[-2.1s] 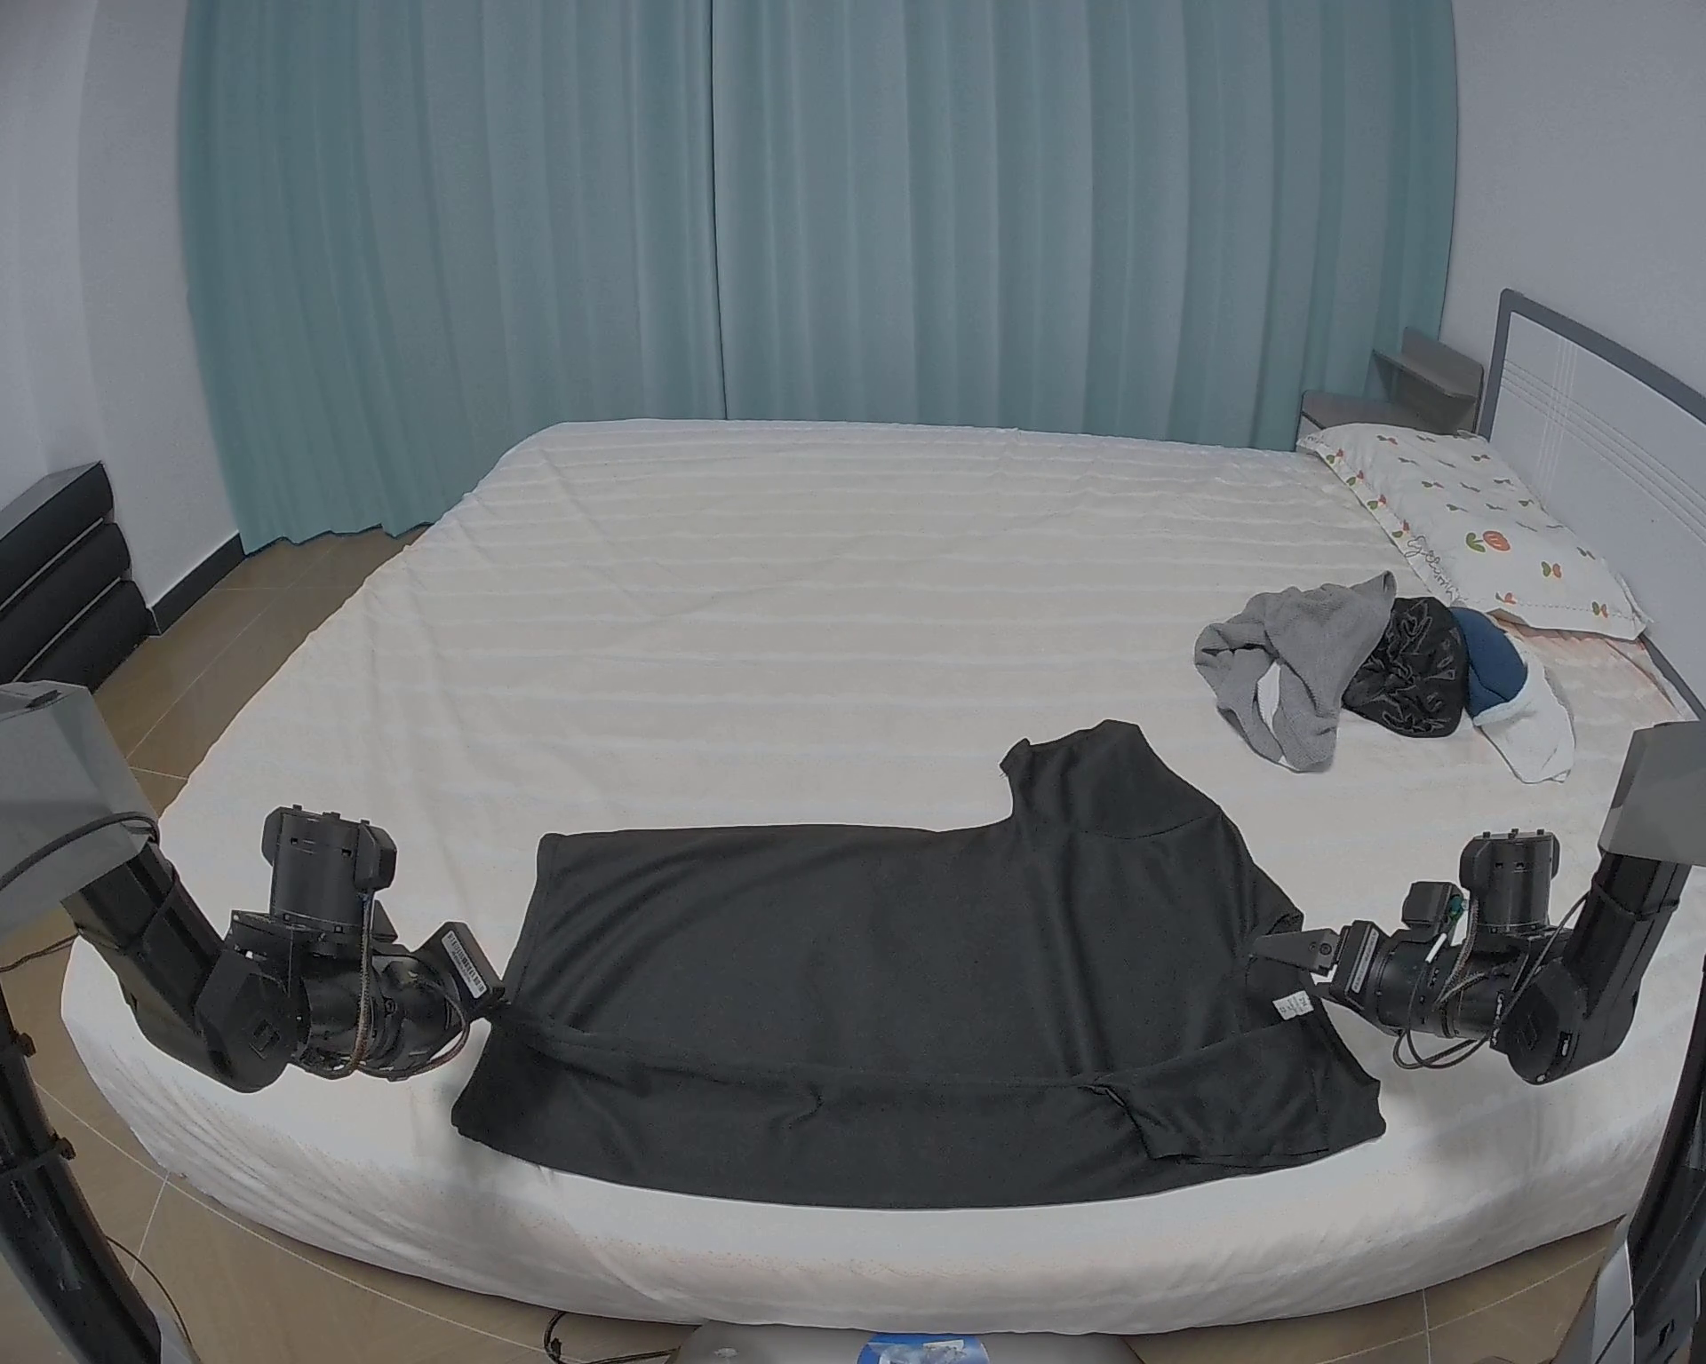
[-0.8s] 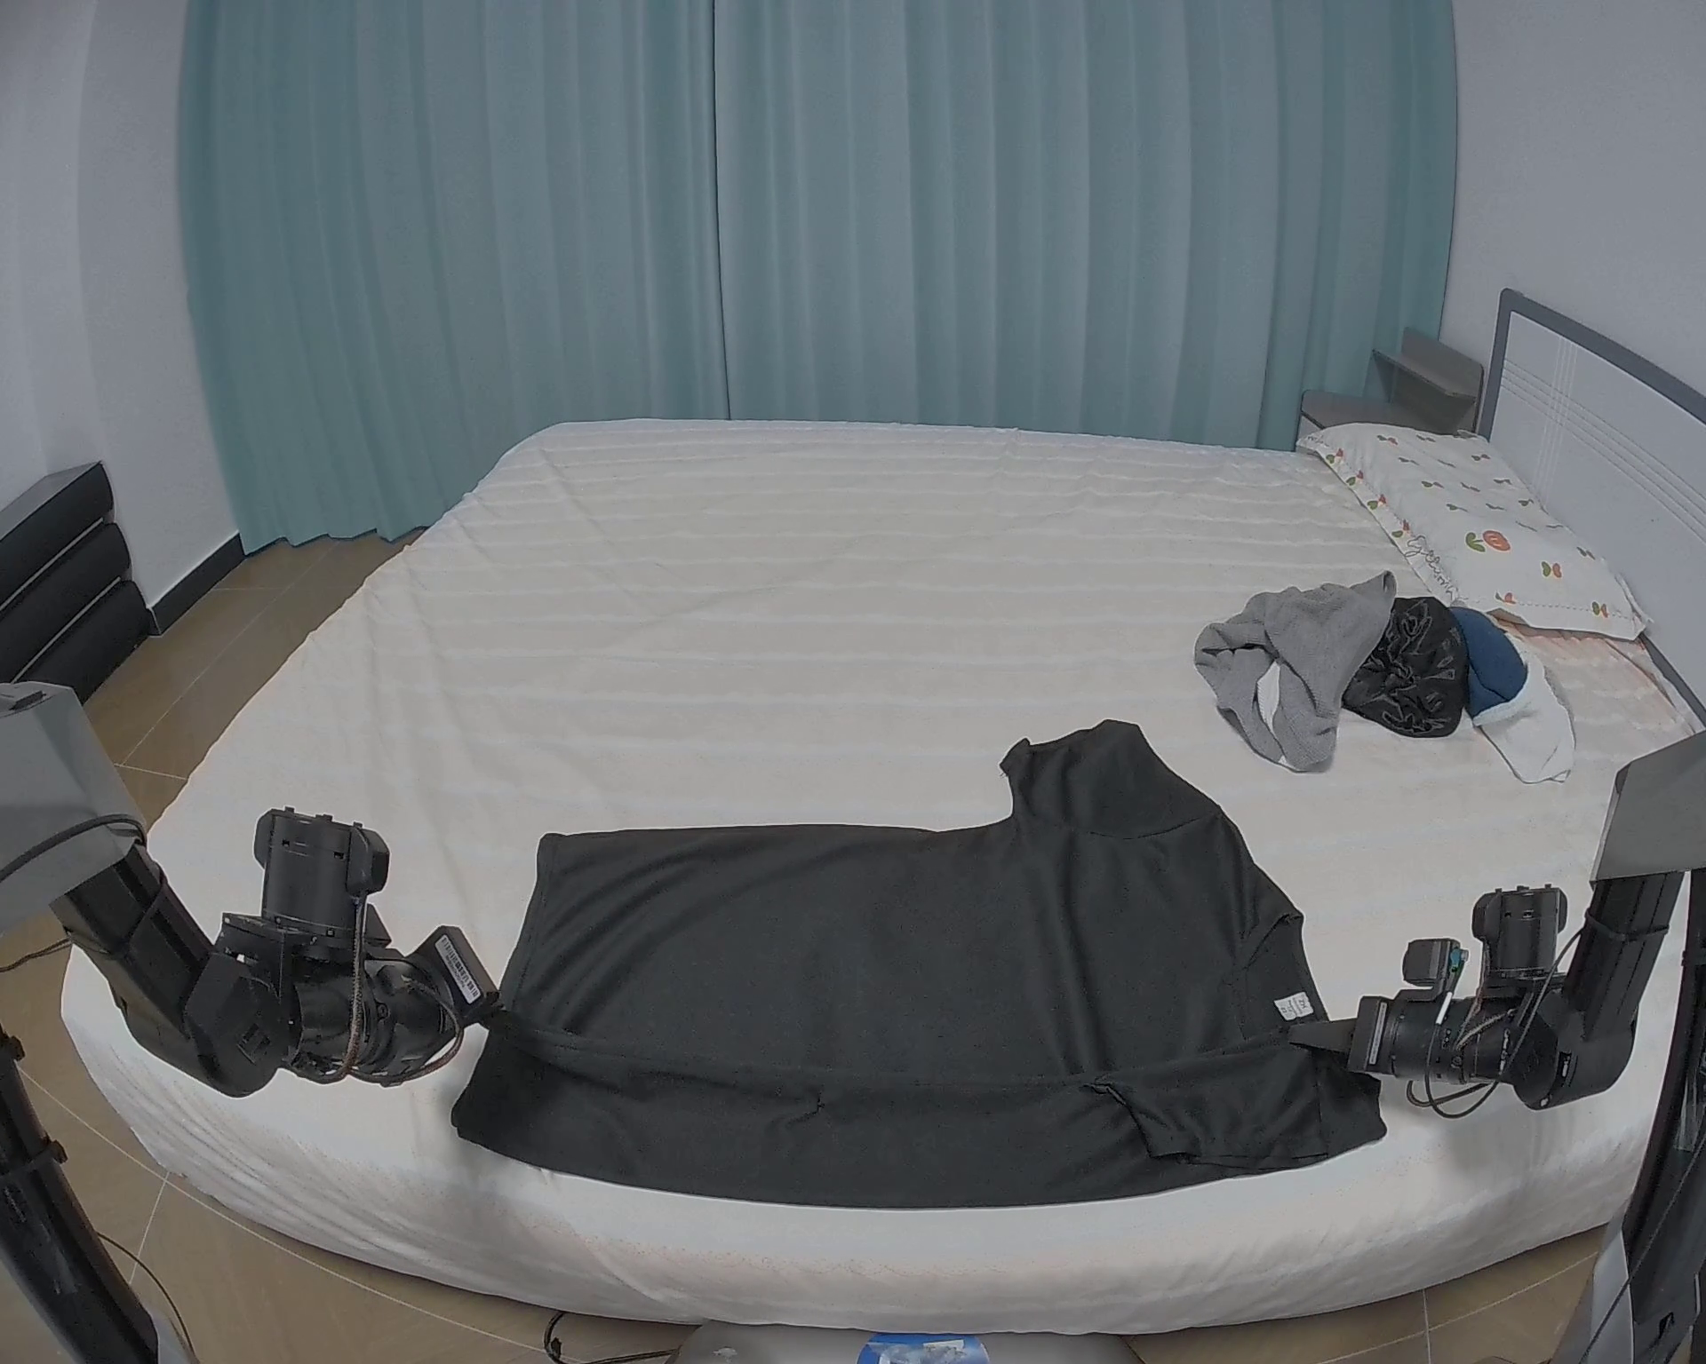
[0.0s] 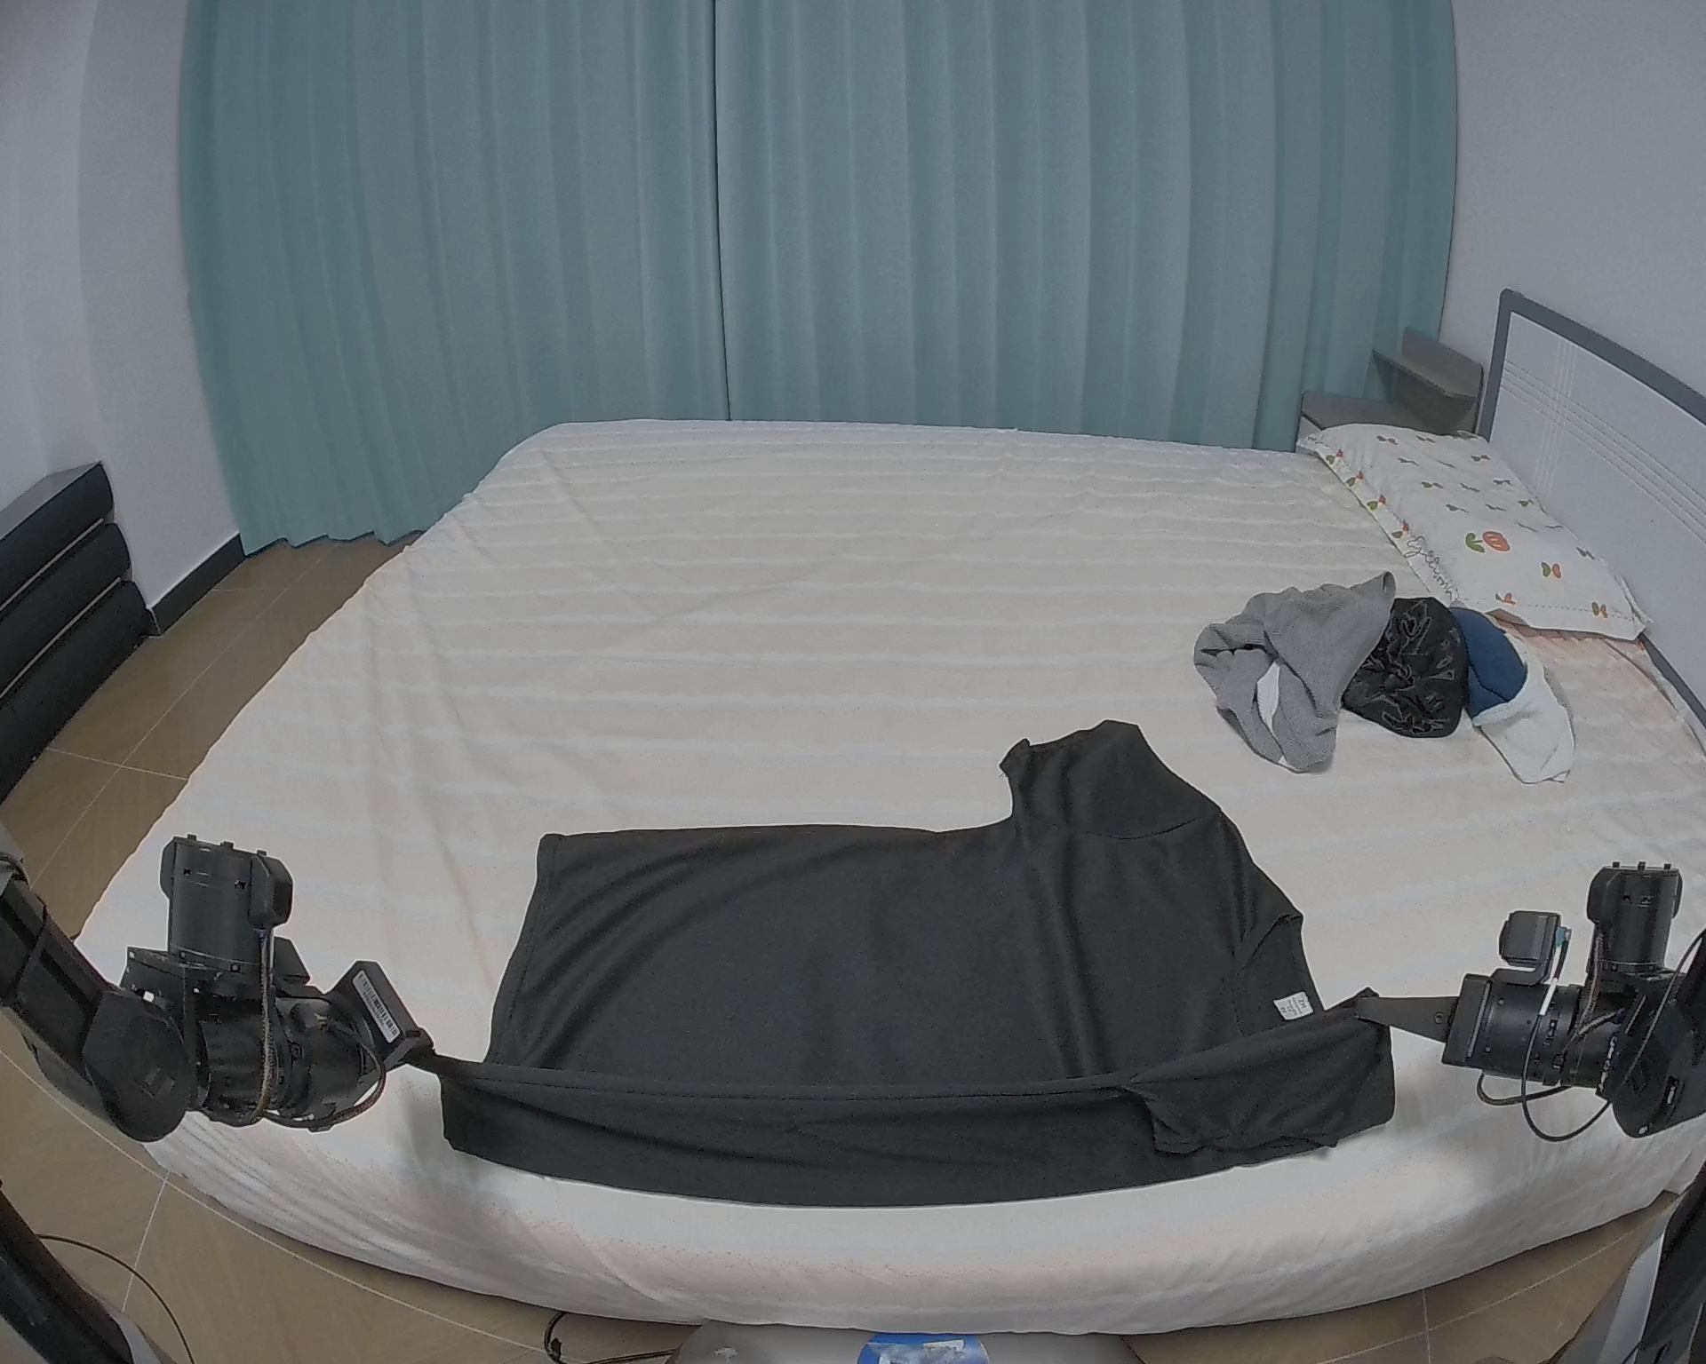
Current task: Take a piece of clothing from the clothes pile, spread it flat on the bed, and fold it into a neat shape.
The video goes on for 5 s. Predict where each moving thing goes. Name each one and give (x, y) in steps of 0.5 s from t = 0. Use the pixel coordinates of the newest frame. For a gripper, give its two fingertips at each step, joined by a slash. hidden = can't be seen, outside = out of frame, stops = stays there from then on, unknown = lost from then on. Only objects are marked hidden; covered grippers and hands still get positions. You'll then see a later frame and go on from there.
black T-shirt: (938, 996) (938, 995) (937, 992) (936, 988) (936, 988) (937, 987) (929, 986) (906, 988) (903, 1021) stops
robot's left gripper: (422, 1050)/(427, 1045) (412, 1049)/(417, 1044) (448, 1032)/(453, 1027) (480, 1027)/(486, 1021) (455, 1064)/(528, 980) (461, 1027)/(519, 925) (465, 1026)/(524, 923) (464, 1019)/(521, 915) (462, 952)/(517, 845) (473, 886)/(542, 801) (486, 878)/(557, 814)
robot's right gripper: (1363, 1003)/(1365, 1003) (1378, 996)/(1380, 996) (1354, 966)/(1356, 967) (1311, 978)/(1314, 979) (1289, 966)/(1330, 996) (1309, 932)/(1340, 971) (1306, 940)/(1337, 979) (1305, 941)/(1336, 980) (1301, 944)/(1333, 983) (1294, 949)/(1327, 988) (1288, 958)/(1321, 996)

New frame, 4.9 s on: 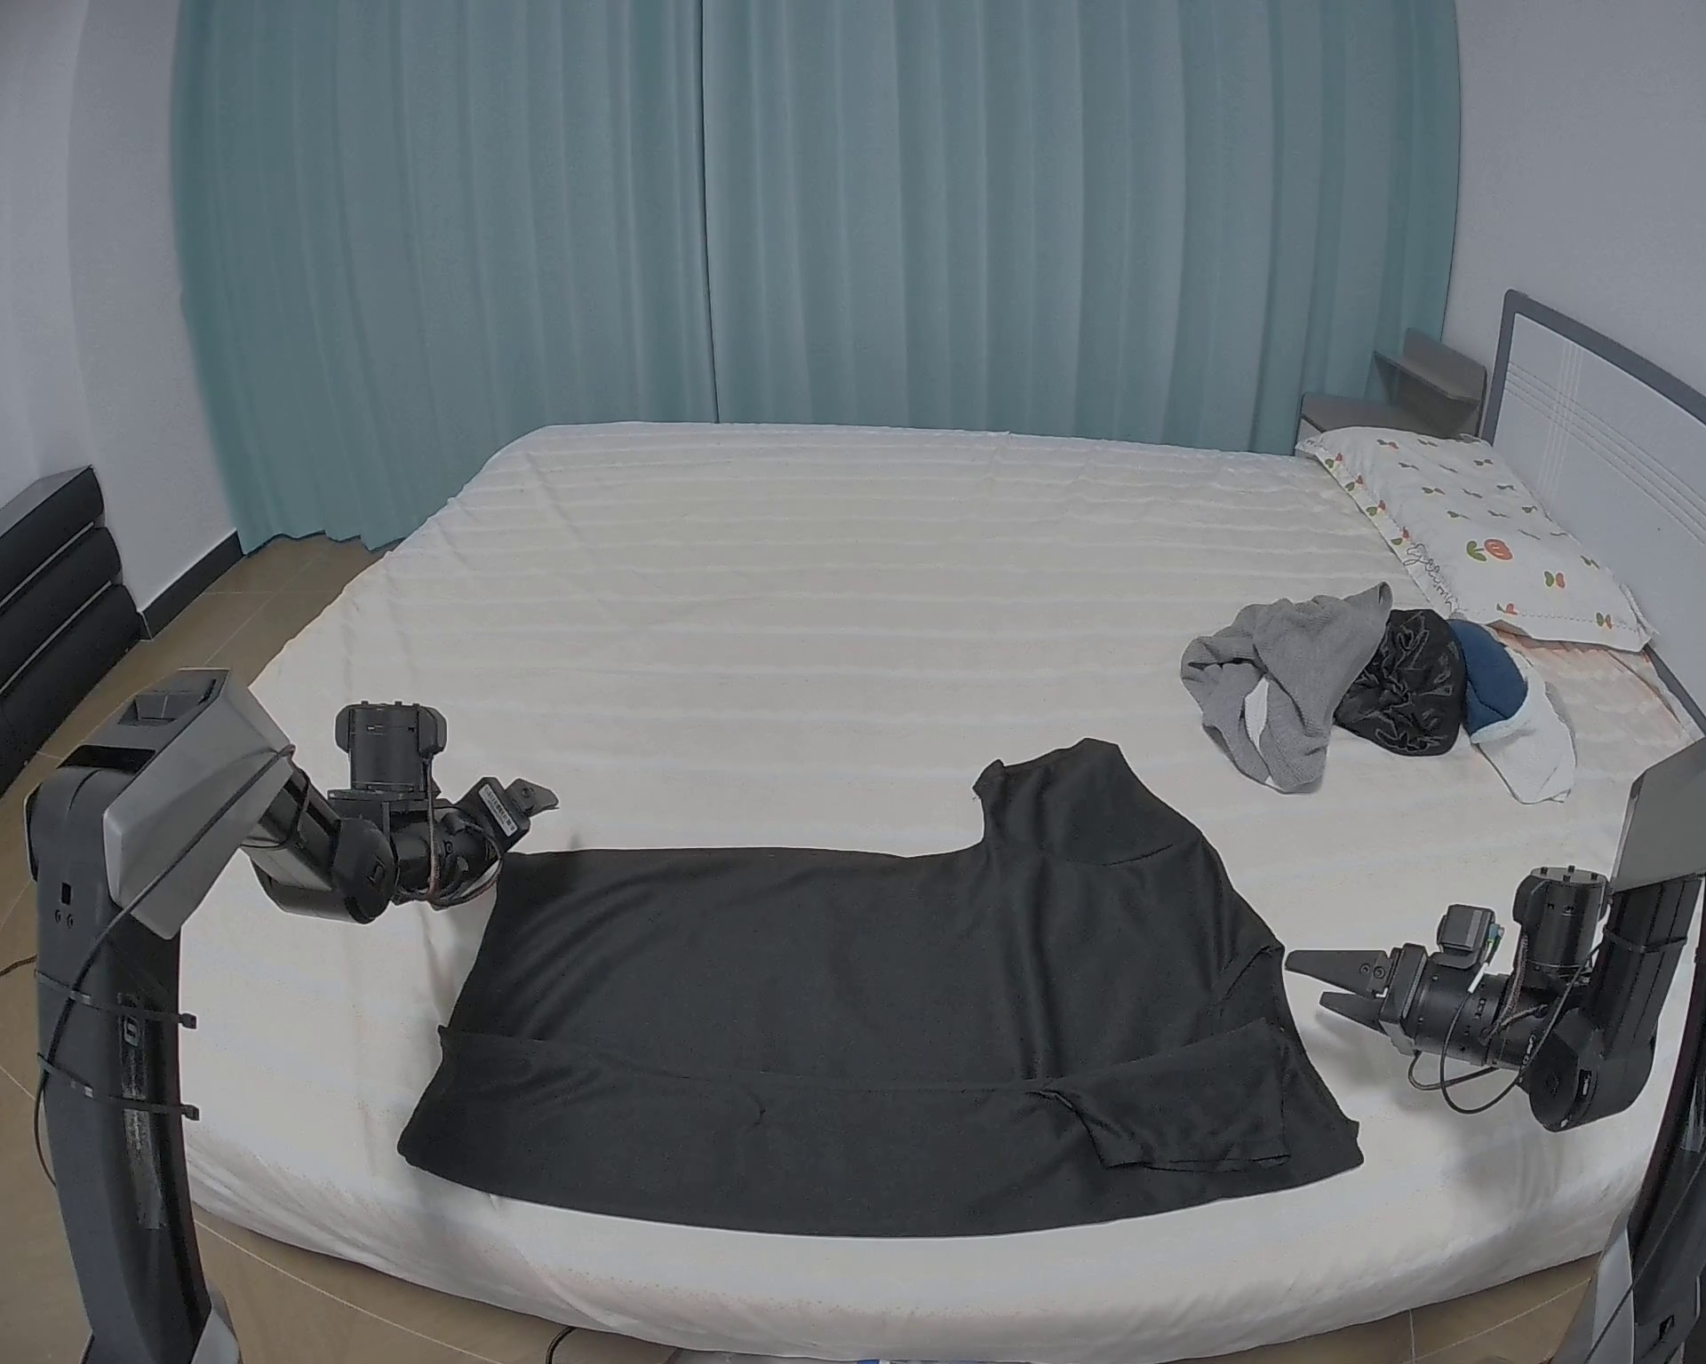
robot's left gripper: (482, 872)/(553, 806) (527, 870)/(541, 858) (505, 830)/(510, 826) (499, 823)/(503, 819) (480, 853)/(548, 784) (515, 840)/(518, 835) (495, 824)/(499, 820) (492, 821)/(496, 817) (475, 815)/(479, 810) (469, 813)/(473, 809) (463, 807)/(467, 803)
robot's right gripper: (1290, 955)/(1323, 995) (1286, 949)/(1321, 988) (1239, 866)/(1295, 912) (1159, 777)/(1226, 824) (1137, 786)/(1203, 831) (1138, 785)/(1204, 831) (1130, 775)/(1196, 821) (1152, 806)/(1155, 808) (1180, 770)/(1183, 773) (1190, 755)/(1193, 758) (1200, 749)/(1204, 752)

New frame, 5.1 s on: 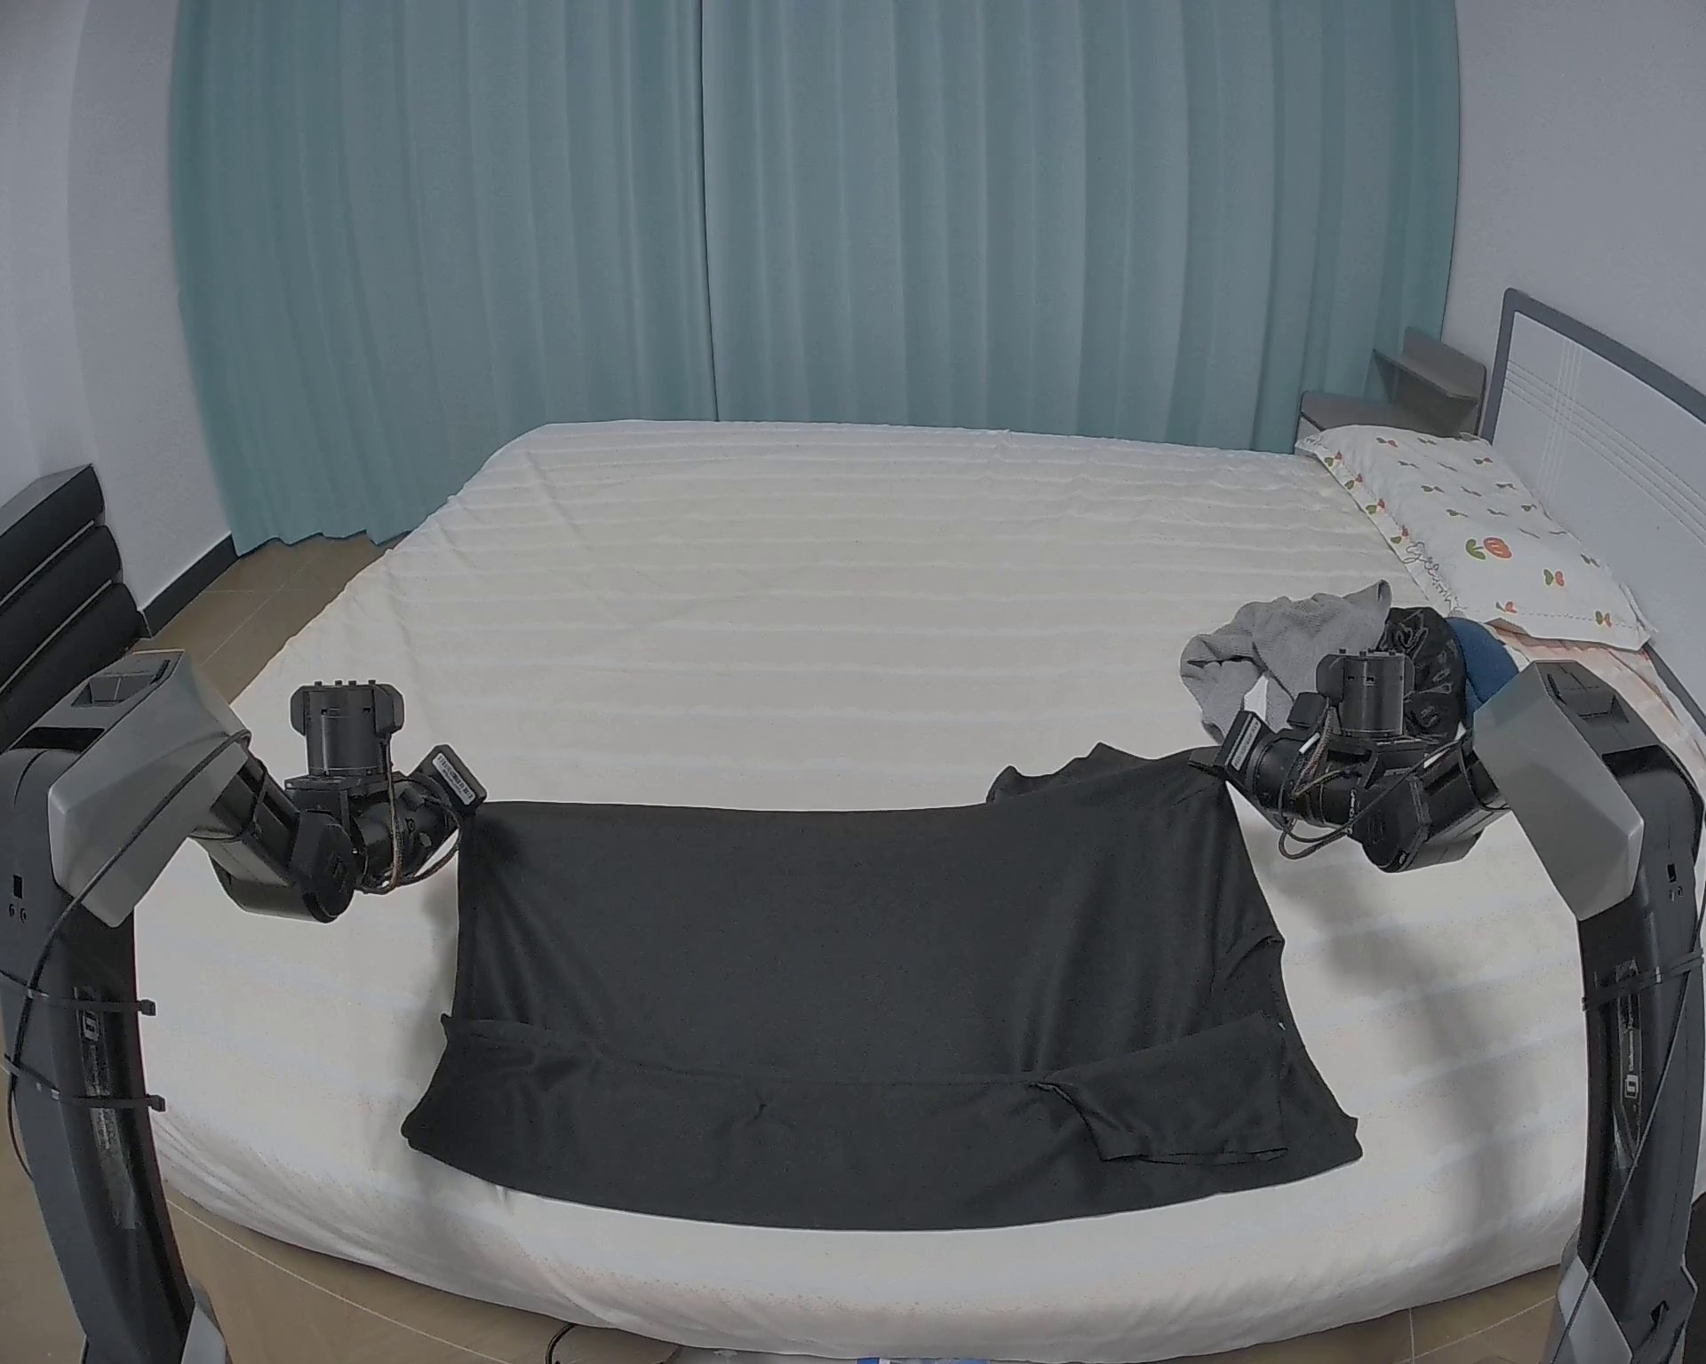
black T-shirt: (888, 999) (888, 1004) (885, 1002) (888, 1030) (890, 1054) stops
robot's left gripper: (462, 806)/(466, 802) (461, 819)/(464, 815) (455, 813)/(459, 809) (455, 851)/(460, 847) (442, 906)/(447, 903) (450, 985)/(462, 979) (412, 964)/(491, 903) (447, 927)/(519, 857) (482, 915)/(486, 911) stops
robot's right gripper: (1200, 753)/(1204, 757) (1207, 772)/(1211, 775) (1224, 774)/(1227, 777) (1231, 823)/(1234, 826) (1258, 913)/(1261, 915) (1247, 981)/(1278, 996) (1247, 899)/(1304, 950) (1227, 889)/(1283, 943) (1229, 918)/(1262, 947) (1256, 915)/(1260, 918) (1258, 887)/(1269, 897)

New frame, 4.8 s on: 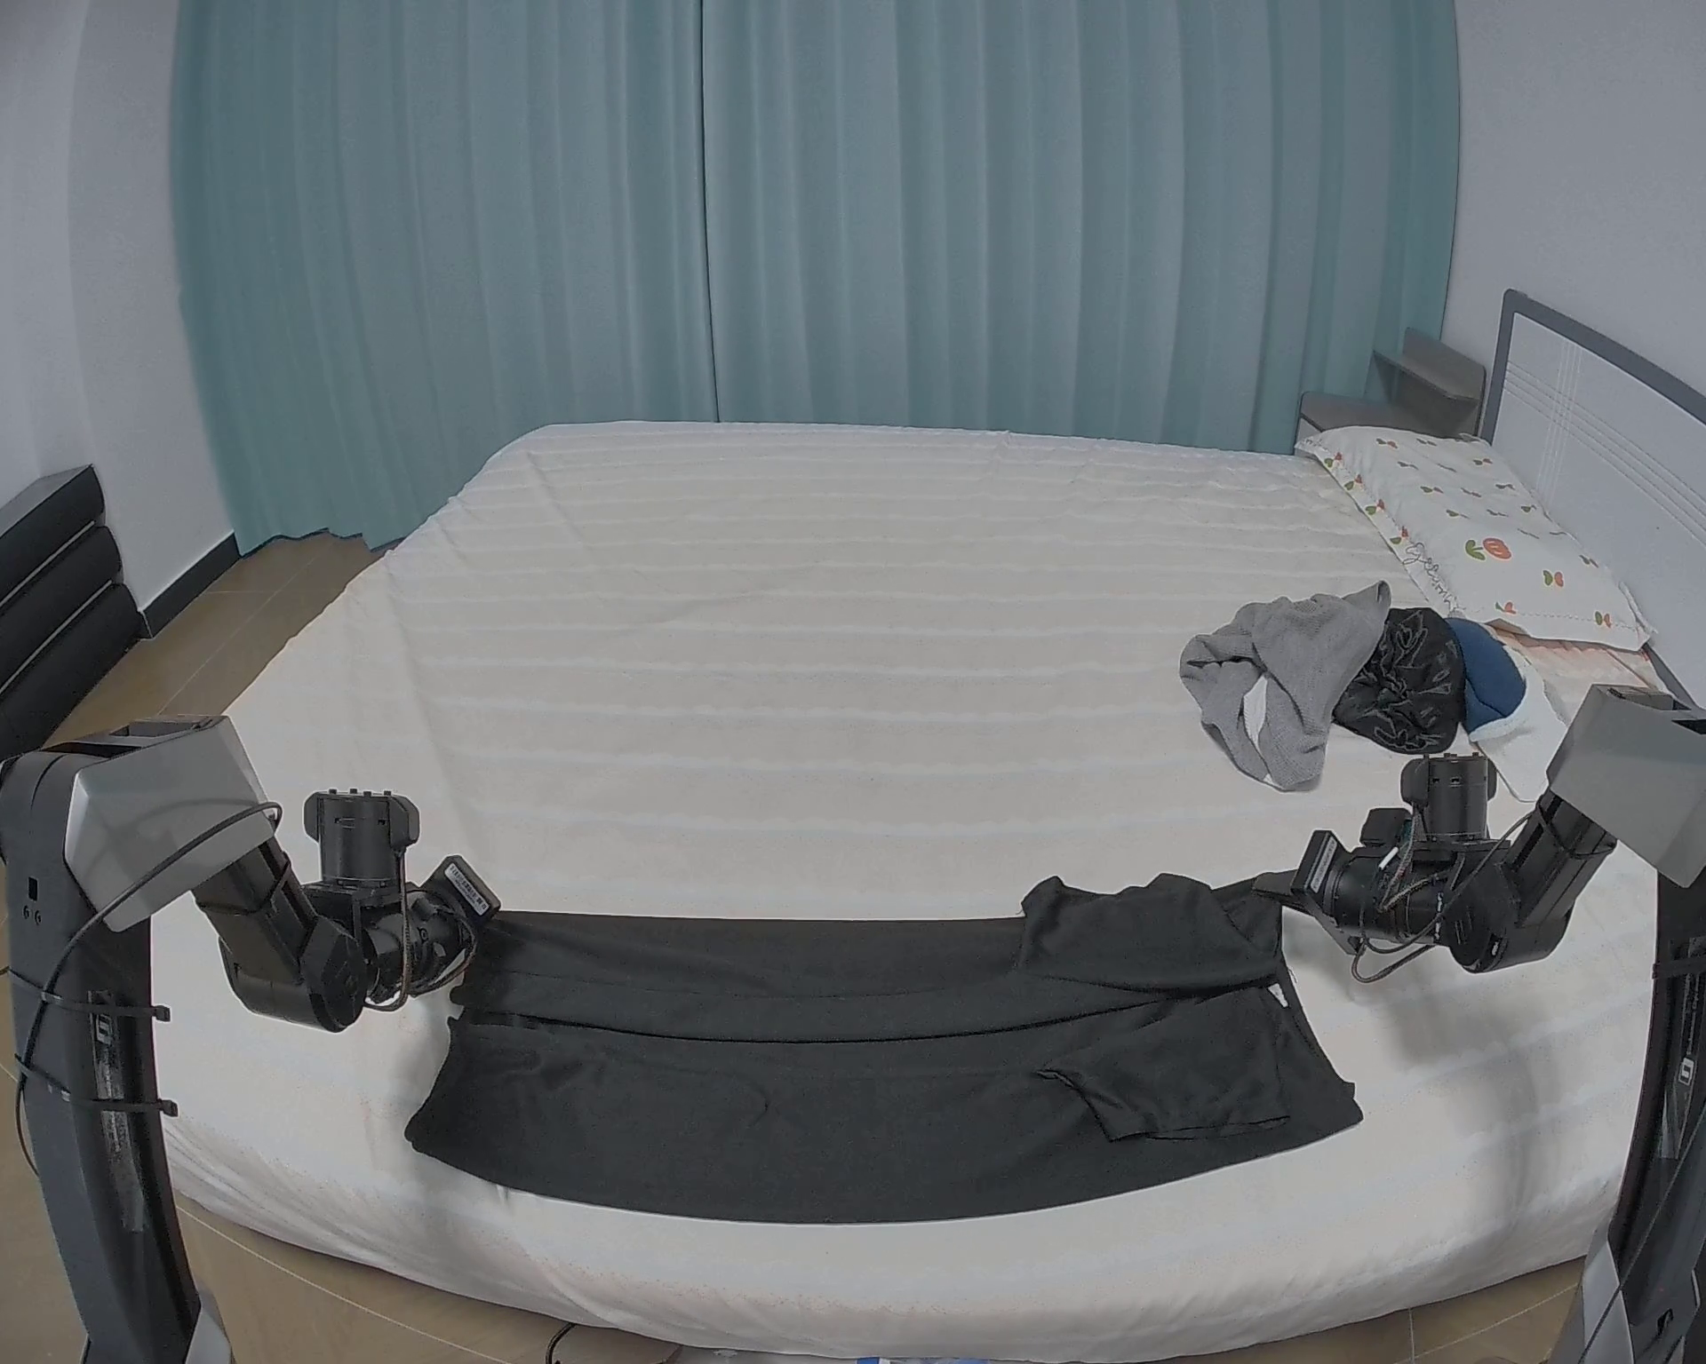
robot's left gripper: (478, 916)/(482, 912) (452, 944)/(507, 880) (417, 917)/(472, 831) (414, 913)/(469, 826) (416, 931)/(476, 844) (443, 967)/(518, 887) (448, 974)/(517, 904) (490, 952)/(495, 948) (470, 917)/(475, 913) (467, 940)/(472, 937) (475, 953)/(480, 949)
robot's right gripper: (1262, 883)/(1266, 887) (1242, 846)/(1296, 903) (1197, 868)/(1259, 909) (1193, 937)/(1206, 942) (1230, 957)/(1233, 959) (1237, 951)/(1246, 956) (1240, 891)/(1301, 953) (1225, 907)/(1298, 982) (1201, 934)/(1274, 996) (1232, 956)/(1236, 960) (1245, 923)/(1250, 927)

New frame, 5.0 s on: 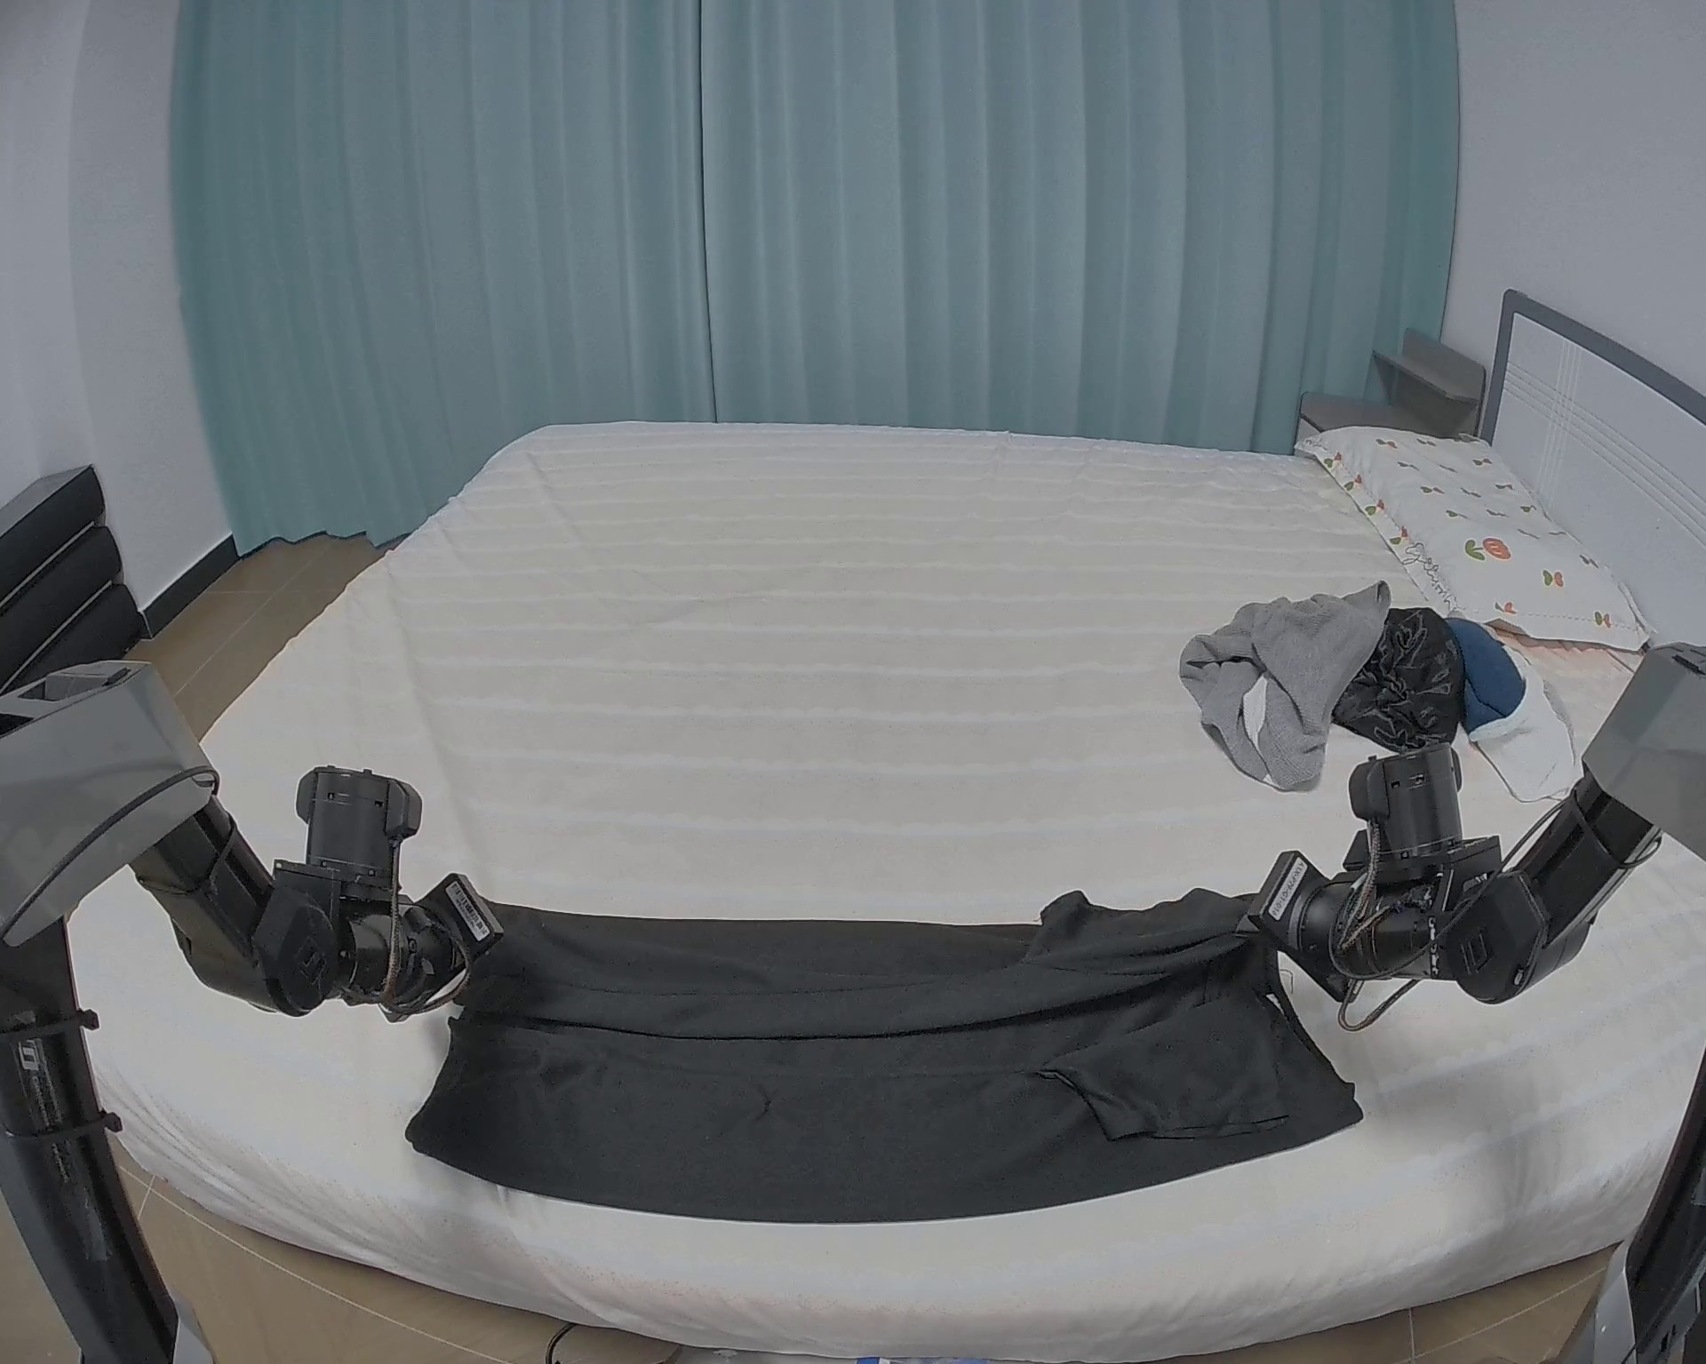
black T-shirt: (888, 1055) (888, 1055) (888, 1055) (887, 1055) (885, 1055) (885, 1055) (885, 1055) (885, 1055) (885, 1055) (882, 1050) (874, 1010)
robot's left gripper: (475, 953)/(480, 949) (440, 1001)/(522, 939) (471, 984)/(489, 971) (457, 940)/(461, 936) (444, 929)/(449, 925) (430, 1003)/(467, 981) (450, 962)/(530, 915) (465, 965)/(540, 930) (477, 960)/(482, 958) (455, 910)/(460, 906) (445, 788)/(450, 783)
robot's right gripper: (1245, 923)/(1250, 927) (1238, 930)/(1242, 934) (1236, 930)/(1240, 933) (1238, 917)/(1242, 922) (1242, 915)/(1245, 919) (1245, 930)/(1248, 934) (1238, 934)/(1241, 938) (1237, 938)/(1241, 942) (1240, 935)/(1244, 939) (1248, 900)/(1251, 905) (1244, 789)/(1247, 793)

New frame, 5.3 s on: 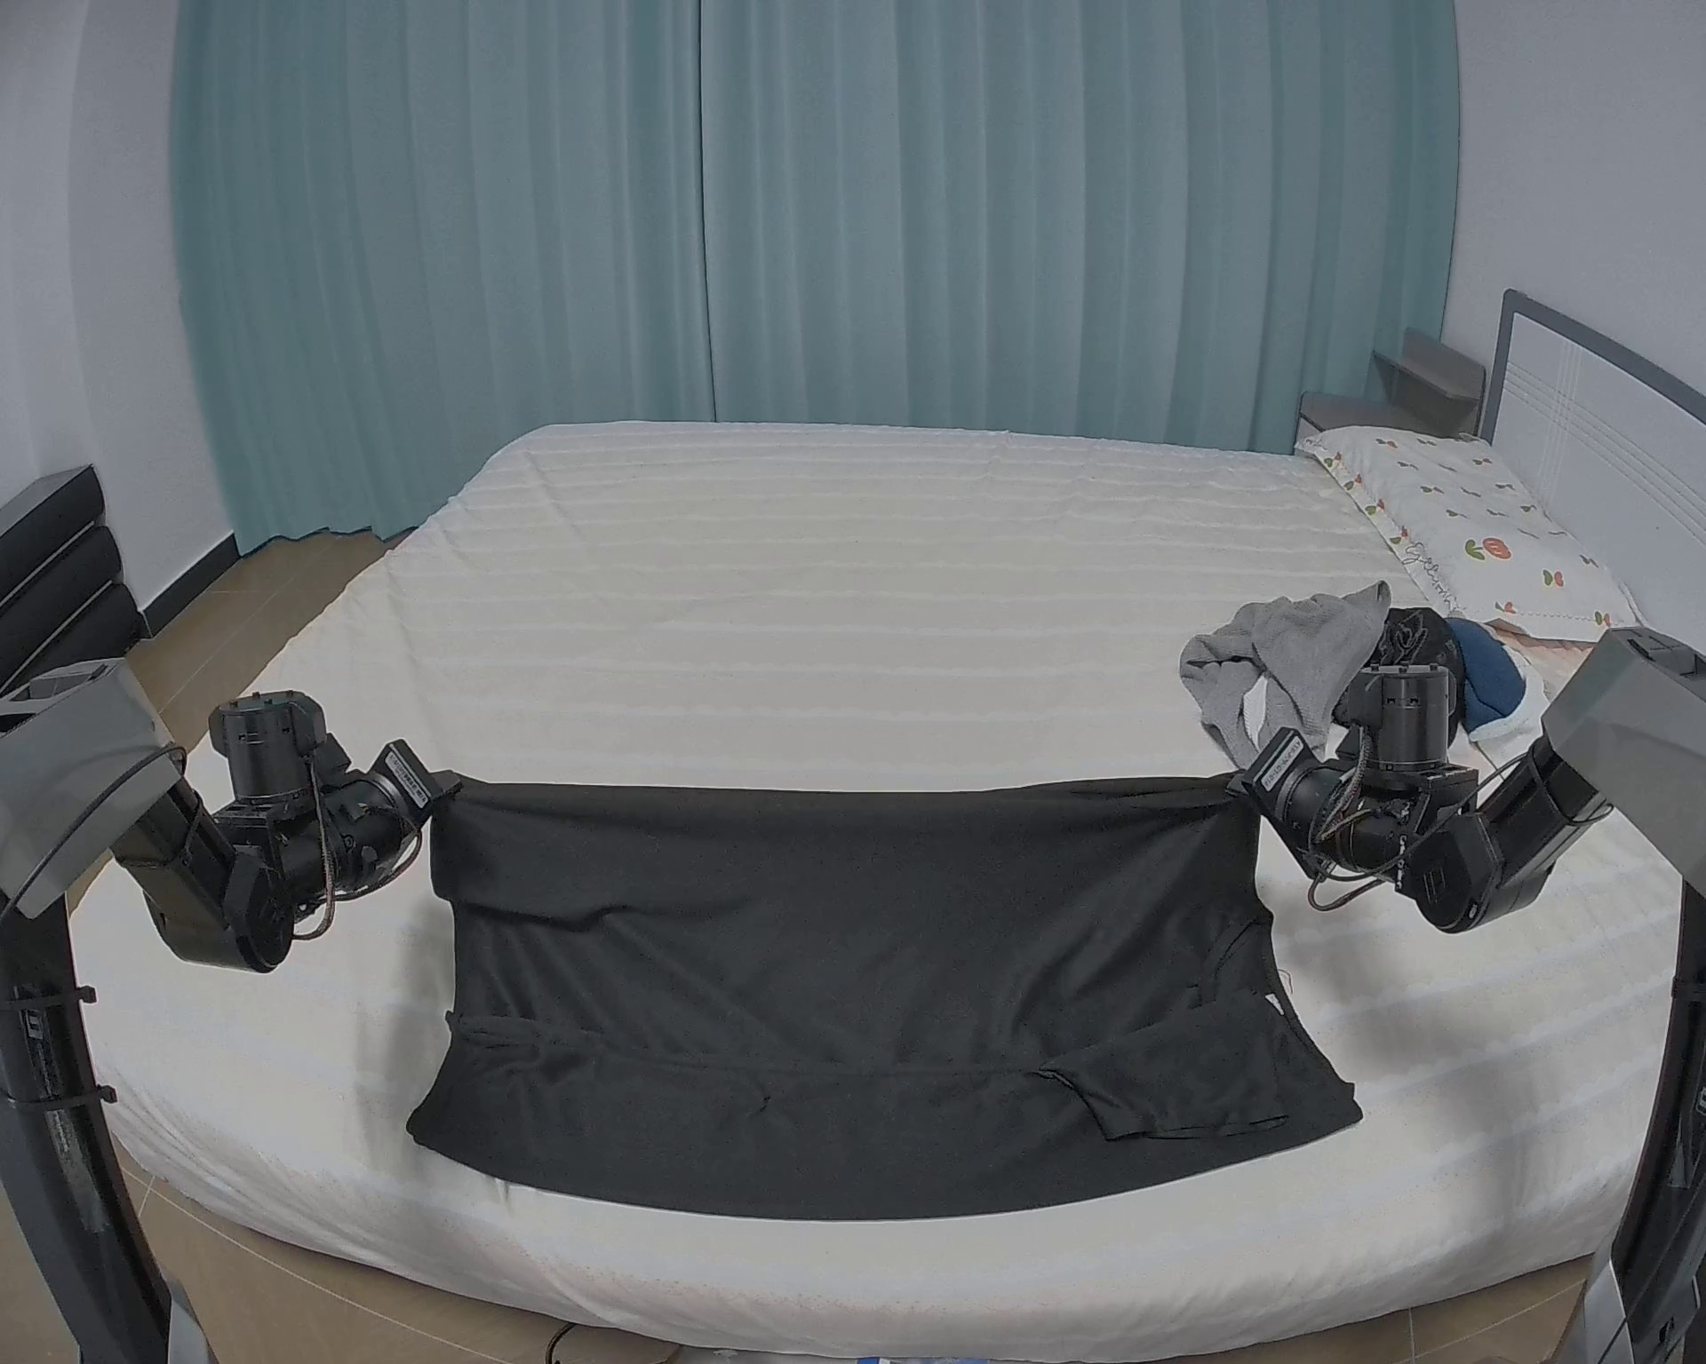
black T-shirt: (869, 986) (877, 1036) (880, 1044) (883, 1052) (885, 1058) (885, 1058) (885, 1058) (885, 1053) (885, 1033) (884, 1005) (882, 972)
robot's left gripper: (448, 789)/(452, 784) (447, 878)/(452, 874) (457, 1019)/(471, 1013) (420, 951)/(486, 881) (468, 937)/(526, 873) (467, 906)/(470, 903) (467, 918)/(471, 915) (440, 952)/(500, 881) (426, 970)/(483, 891) (428, 975)/(486, 894) (437, 981)/(501, 904)
robot's right gripper: (1241, 783)/(1244, 787) (1257, 882)/(1261, 886) (1238, 978)/(1273, 1004) (1249, 879)/(1315, 947) (1228, 883)/(1284, 960) (1224, 879)/(1278, 955) (1223, 881)/(1271, 948) (1250, 916)/(1254, 921) (1240, 868)/(1287, 950) (1268, 849)/(1311, 935) (1268, 848)/(1310, 935)

